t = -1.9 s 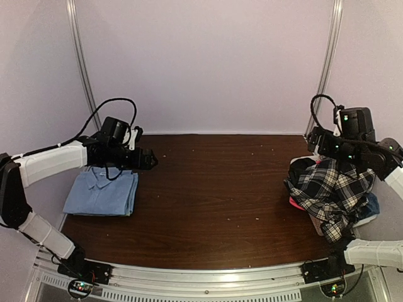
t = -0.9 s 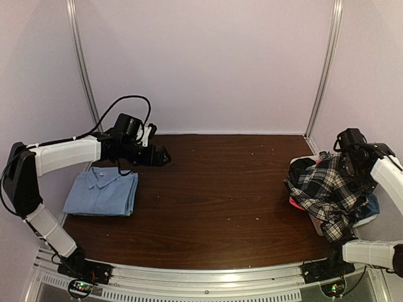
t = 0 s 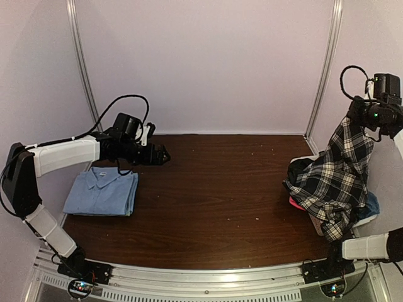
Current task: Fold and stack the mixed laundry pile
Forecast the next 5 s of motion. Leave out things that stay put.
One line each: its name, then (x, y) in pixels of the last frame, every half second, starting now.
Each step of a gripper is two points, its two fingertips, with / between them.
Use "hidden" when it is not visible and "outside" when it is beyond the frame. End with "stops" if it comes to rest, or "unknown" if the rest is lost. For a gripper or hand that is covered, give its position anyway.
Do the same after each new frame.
black and white plaid skirt: (333, 180) (319, 150) (284, 150) (249, 151) (223, 163) (209, 177) (211, 185) stops
robot's left gripper: (150, 159)/(169, 158) (149, 159)/(168, 158) (144, 154)/(164, 151) (144, 155)/(163, 152) (144, 148)/(163, 144) (155, 161)/(174, 162) (156, 169)/(174, 171) (192, 147)/(193, 147) (181, 148)/(189, 150) (175, 167)/(180, 171) (167, 172)/(172, 178)
robot's right gripper: (351, 111)/(351, 111) (301, 57)/(301, 57) (234, 34)/(234, 34) (199, 40)/(199, 40) (195, 45)/(195, 45) (241, 124)/(258, 126) (213, 147)/(227, 144) (233, 141)/(246, 140) (237, 151)/(247, 148) (235, 151)/(245, 147) (233, 153)/(242, 148)

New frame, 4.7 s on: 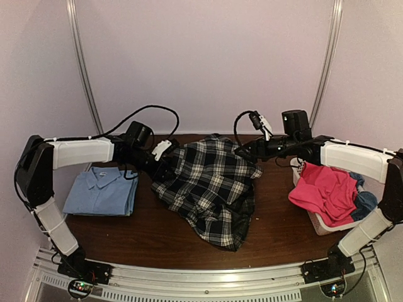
black and white plaid skirt: (211, 186) (211, 188) (211, 192) (212, 194) (213, 196) (221, 182) (224, 181) (233, 174) (247, 161) (254, 159) (251, 166)
robot's left gripper: (172, 174)/(175, 177) (167, 177)/(168, 179) (180, 156)/(180, 156) (190, 169)/(190, 169) (189, 175)/(189, 175) (152, 149)/(159, 158) (151, 169)/(160, 173) (219, 168)/(220, 171) (189, 157)/(200, 164) (193, 176)/(200, 183) (202, 159)/(209, 166)
robot's right gripper: (234, 152)/(244, 147) (233, 153)/(241, 147) (220, 163)/(227, 151) (199, 171)/(203, 156) (193, 174)/(194, 171) (214, 143)/(214, 143) (224, 134)/(224, 134) (219, 128)/(219, 128) (259, 84)/(259, 83) (262, 80)/(262, 80) (258, 91)/(258, 90)

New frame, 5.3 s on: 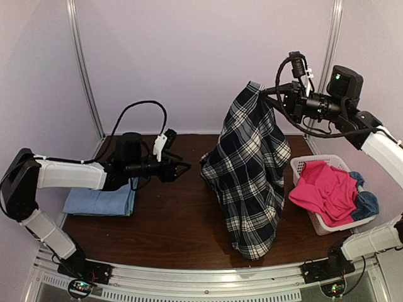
black and white plaid skirt: (249, 169) (249, 177) (253, 186) (255, 184) (244, 185) (239, 205) (239, 209) (231, 206) (228, 214) (229, 220) (229, 220)
robot's left gripper: (183, 160)/(190, 167) (205, 173)/(207, 176) (225, 149)/(225, 149) (253, 190)/(254, 192) (209, 159)/(221, 176) (180, 183)/(192, 191) (183, 200)/(197, 206) (193, 174)/(193, 174) (166, 182)/(166, 183) (176, 187)/(182, 199) (158, 171)/(166, 178)
robot's right gripper: (259, 94)/(259, 94) (259, 104)/(259, 104) (259, 106)/(259, 106) (250, 104)/(250, 104) (273, 103)/(274, 102) (260, 149)/(260, 148) (265, 152)/(265, 152) (268, 157)/(268, 156) (273, 171)/(274, 171) (265, 182)/(265, 182) (268, 179)/(268, 179)

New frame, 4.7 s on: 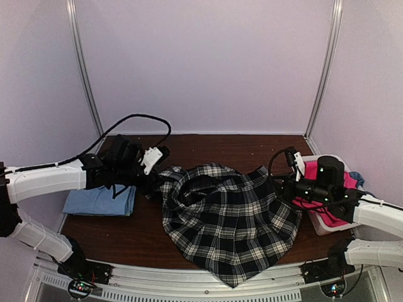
black and white plaid skirt: (229, 220) (229, 220) (229, 220) (227, 218) (225, 211) (235, 211) (229, 208) (221, 216) (217, 220) (213, 223) (214, 223)
robot's left gripper: (157, 175)/(164, 183) (167, 173)/(176, 180) (174, 179)/(182, 184) (177, 185)/(177, 185) (190, 141)/(190, 141) (190, 172)/(190, 172) (174, 153)/(174, 153) (180, 155)/(180, 155) (150, 178)/(154, 178) (151, 166)/(160, 175) (182, 174)/(185, 192)
robot's right gripper: (267, 180)/(267, 180) (268, 179)/(268, 179) (268, 181)/(268, 181) (268, 181)/(268, 180) (270, 180)/(271, 180) (283, 167)/(283, 167) (284, 168)/(284, 168) (269, 188)/(270, 187) (271, 196)/(271, 196) (255, 213)/(256, 212) (257, 202)/(258, 202)

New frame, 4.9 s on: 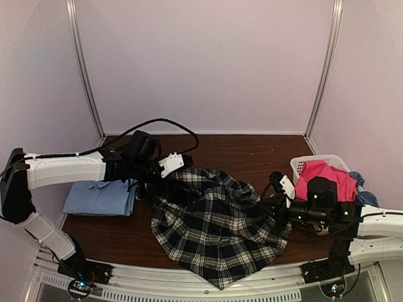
black and white plaid skirt: (213, 223) (217, 221) (230, 201) (226, 202) (225, 203) (225, 203) (227, 203) (228, 198) (226, 197) (224, 202) (224, 206)
robot's left gripper: (176, 171)/(181, 189) (194, 171)/(194, 171) (202, 147)/(202, 147) (202, 151)/(202, 151) (202, 151)/(202, 151) (198, 150)/(200, 152) (161, 147)/(177, 160) (167, 153)/(186, 166) (174, 164)/(174, 164) (174, 168)/(175, 168) (148, 156)/(166, 164)
robot's right gripper: (257, 206)/(257, 205) (268, 189)/(268, 189) (277, 160)/(283, 158) (255, 170)/(263, 165) (223, 165)/(228, 162) (217, 150)/(217, 150) (218, 135)/(218, 135) (217, 119)/(217, 119) (218, 115)/(218, 115) (212, 166)/(212, 166) (206, 146)/(206, 146)

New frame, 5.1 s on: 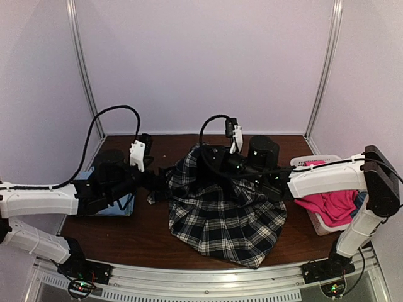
black and white plaid skirt: (224, 206) (224, 206) (224, 206) (223, 206) (217, 205) (212, 205) (213, 205) (217, 202) (220, 202) (217, 204) (217, 204)
robot's left gripper: (154, 158)/(176, 168) (173, 162)/(199, 170) (173, 161)/(198, 167) (163, 155)/(171, 156) (155, 156)/(155, 156) (162, 154)/(162, 154) (162, 155)/(162, 155) (161, 154)/(162, 154) (160, 163)/(160, 163) (155, 191)/(156, 192) (145, 175)/(152, 191)
robot's right gripper: (202, 148)/(202, 148) (201, 145)/(201, 145) (202, 144)/(202, 144) (203, 149)/(203, 149) (214, 160)/(226, 158) (219, 203)/(235, 195) (219, 207)/(243, 196) (269, 160)/(278, 159) (267, 168)/(274, 166) (260, 198)/(265, 195) (256, 181)/(268, 172)

